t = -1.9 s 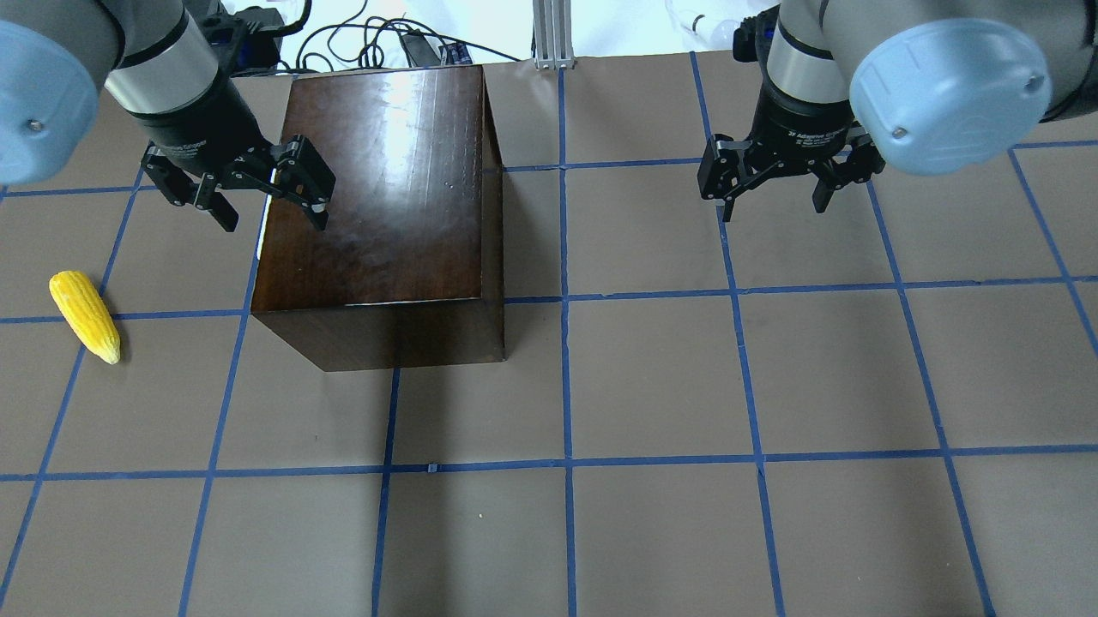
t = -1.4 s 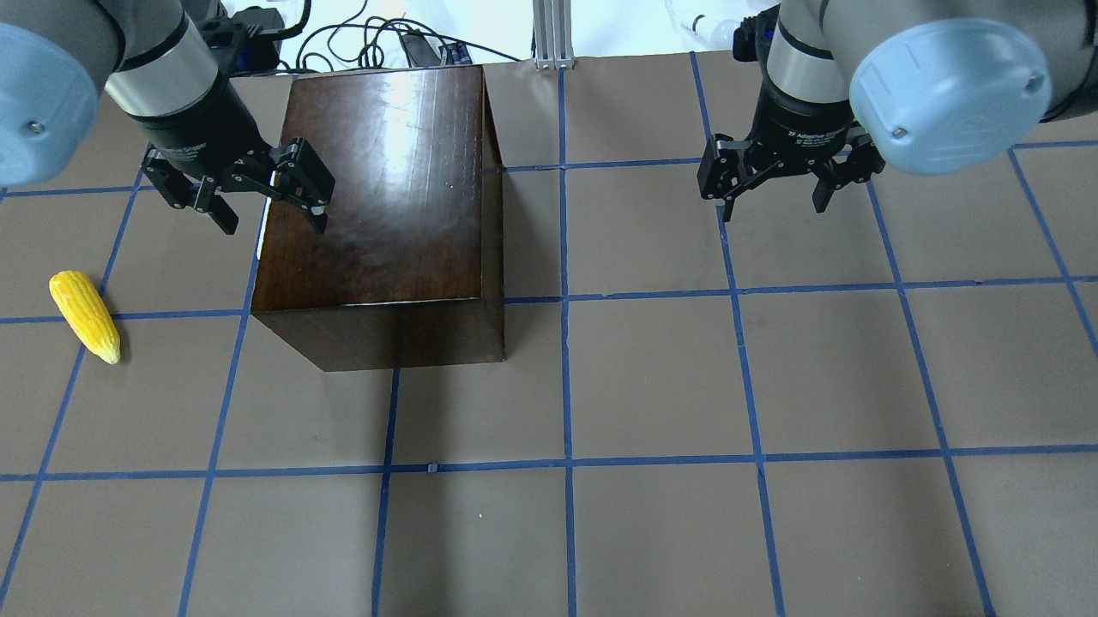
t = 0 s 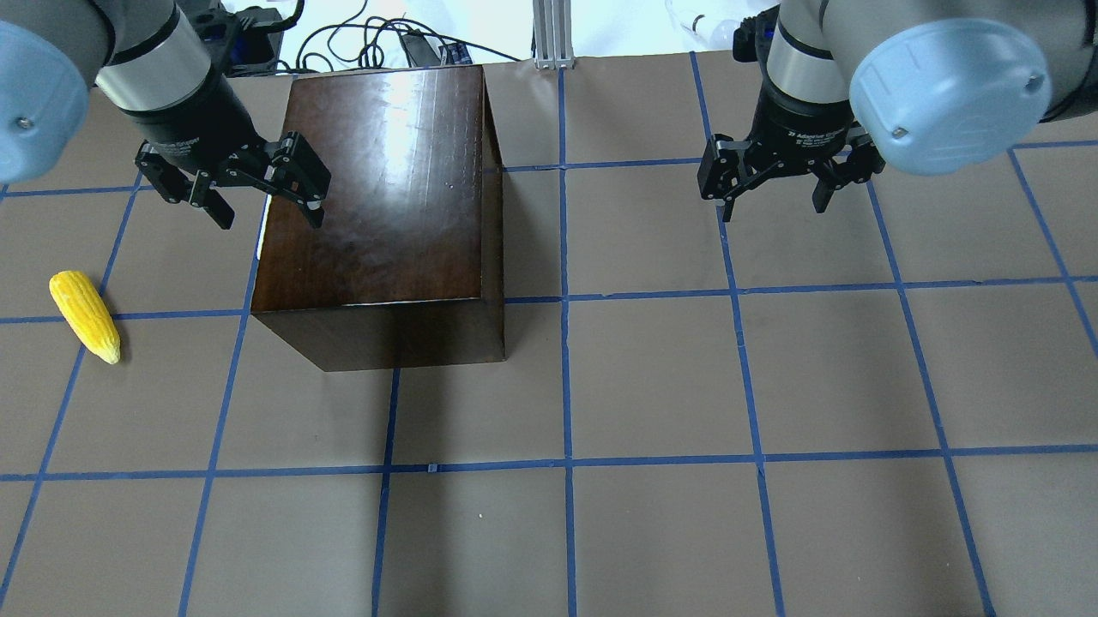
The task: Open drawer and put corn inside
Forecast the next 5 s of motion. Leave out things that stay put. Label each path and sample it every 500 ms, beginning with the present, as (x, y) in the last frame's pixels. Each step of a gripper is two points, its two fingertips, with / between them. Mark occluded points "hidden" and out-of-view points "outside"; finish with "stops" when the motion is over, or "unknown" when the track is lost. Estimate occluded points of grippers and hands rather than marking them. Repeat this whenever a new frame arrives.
robot's left gripper: (236, 223)/(318, 221) (221, 217)/(304, 216) (141, 195)/(228, 191) (50, 186)/(135, 186) (69, 184)/(143, 179) (137, 184)/(198, 173) (187, 190)/(240, 178) (212, 199)/(261, 189) (223, 206)/(270, 196) (236, 215)/(281, 204) (241, 221)/(286, 210)

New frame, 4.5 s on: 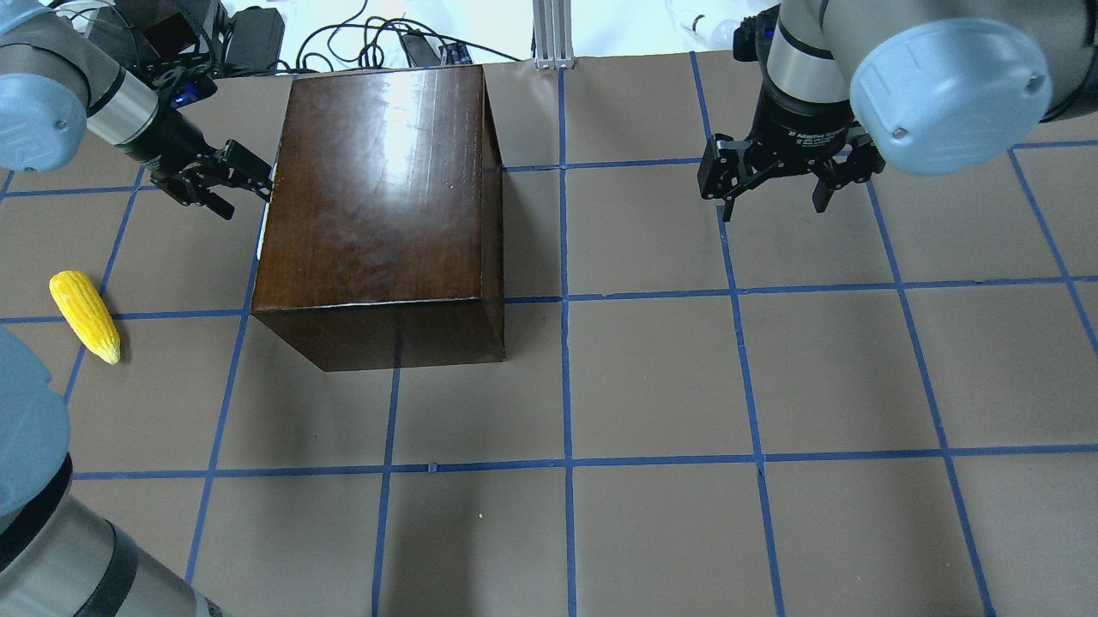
wooden drawer with white handle: (353, 214) (353, 214) (353, 214) (353, 214) (351, 214) (346, 214) (341, 215) (335, 216) (325, 216) (313, 217) (302, 219)
robot's left gripper: (235, 214)/(280, 203) (241, 221)/(285, 209) (242, 225)/(286, 213) (241, 229)/(285, 217) (233, 231)/(278, 220) (227, 229)/(272, 220) (220, 230)/(267, 222) (215, 229)/(260, 223) (204, 229)/(249, 225) (192, 231)/(238, 226) (181, 231)/(226, 227)

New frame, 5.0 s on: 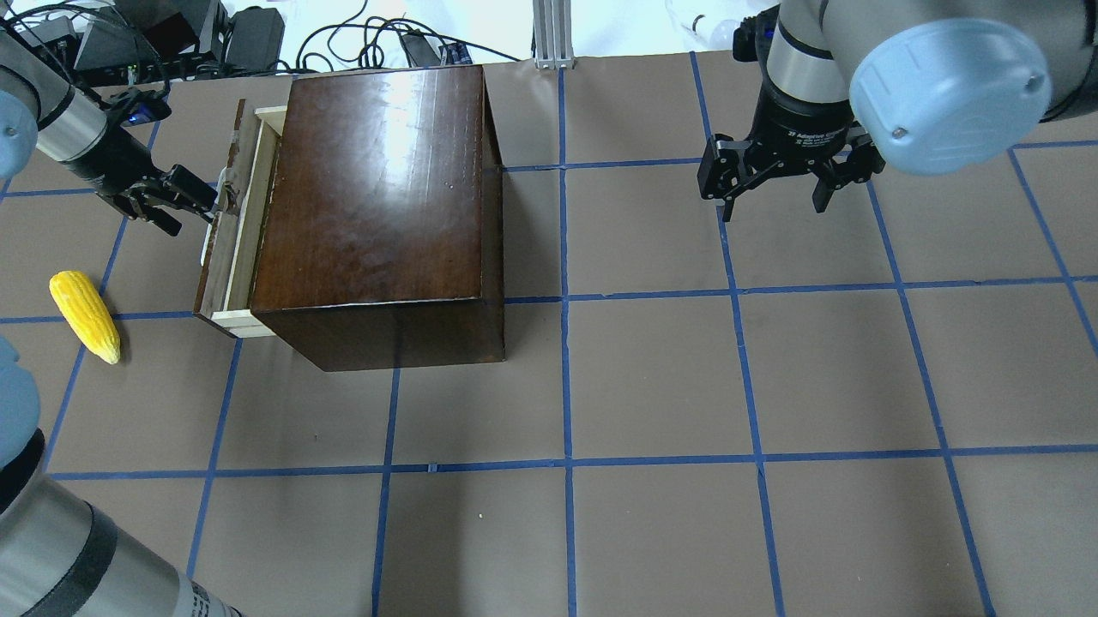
wooden drawer with white handle: (302, 219) (295, 219) (285, 220) (275, 221) (263, 223) stops
robot's left gripper: (181, 231)/(225, 226) (174, 229)/(219, 224) (159, 233)/(204, 229) (147, 230)/(192, 227) (133, 234)/(178, 230) (119, 229)/(166, 225) (72, 223)/(123, 217) (19, 238)/(75, 223) (4, 268)/(63, 244) (27, 294)/(84, 264) (40, 308)/(96, 277)

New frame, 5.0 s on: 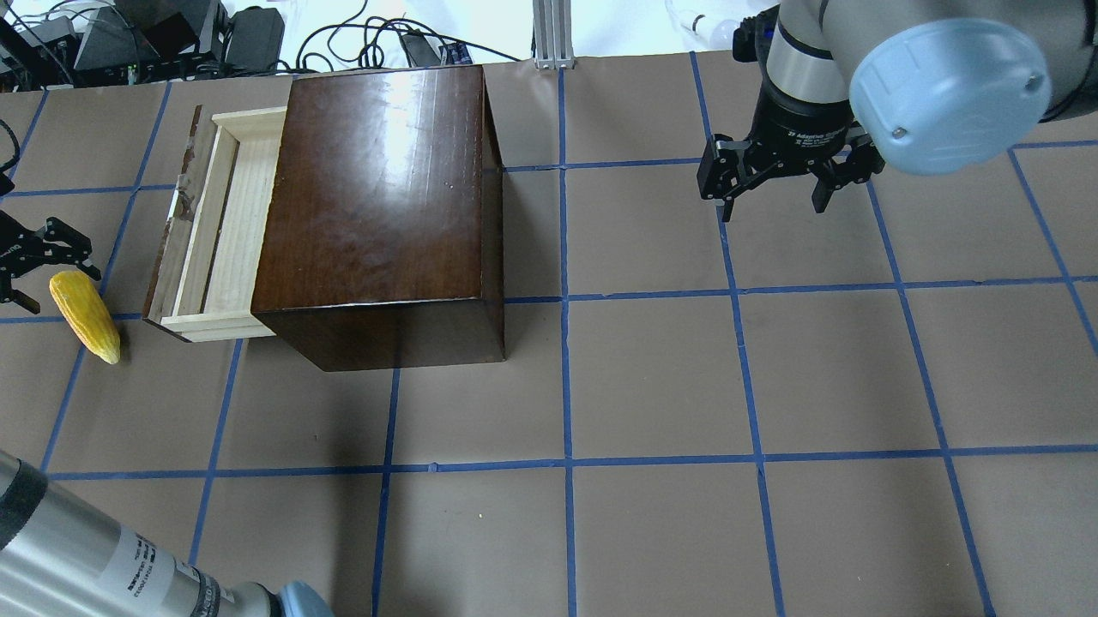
yellow corn cob: (86, 315) (86, 315) (86, 315) (84, 314) (77, 294) (62, 257) (57, 213) (82, 179) (133, 164) (179, 170) (212, 177)
robot's left gripper: (39, 309)/(96, 278) (43, 319)/(100, 290) (51, 323)/(107, 294) (69, 318)/(99, 303) (73, 293)/(89, 286) (48, 253)/(65, 246) (46, 201)/(64, 196) (67, 160)/(86, 157) (125, 151)/(144, 150) (179, 158)/(195, 159) (212, 166)/(228, 166)

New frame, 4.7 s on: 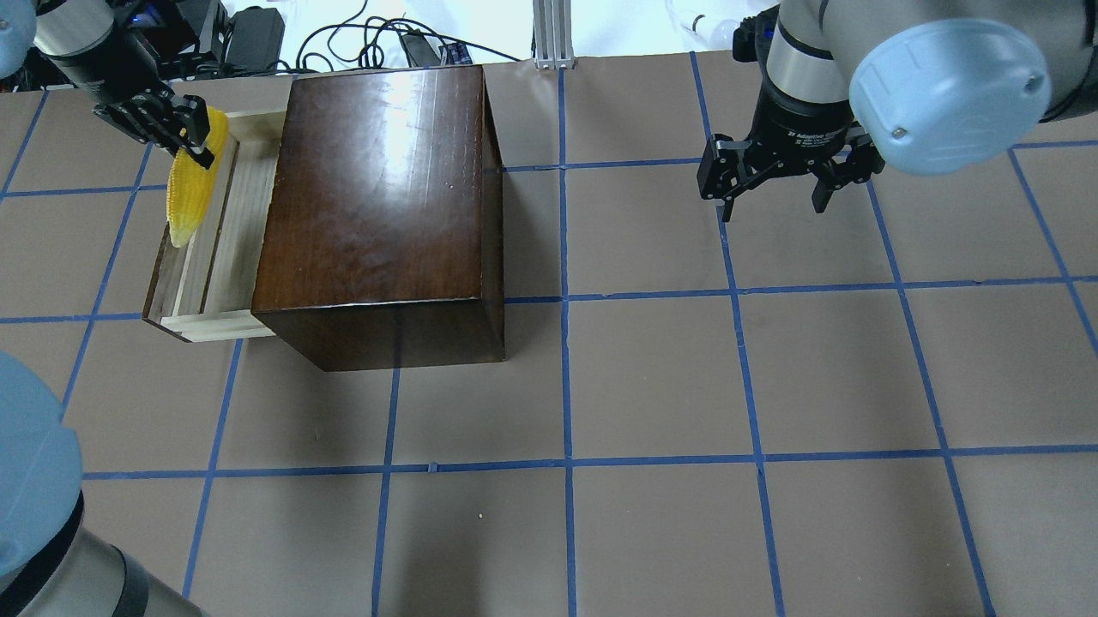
yellow corn cob: (196, 175) (225, 180) (243, 195) (251, 204) stops
robot's left gripper: (194, 163)/(210, 164) (221, 171)/(236, 171) (239, 186)/(253, 185) (247, 196)/(264, 195) (235, 198)/(275, 194) (219, 185)/(268, 180) (192, 158)/(254, 155) (203, 141)/(272, 139) (249, 148)/(325, 148) (276, 171)/(357, 170) (278, 195)/(359, 195)

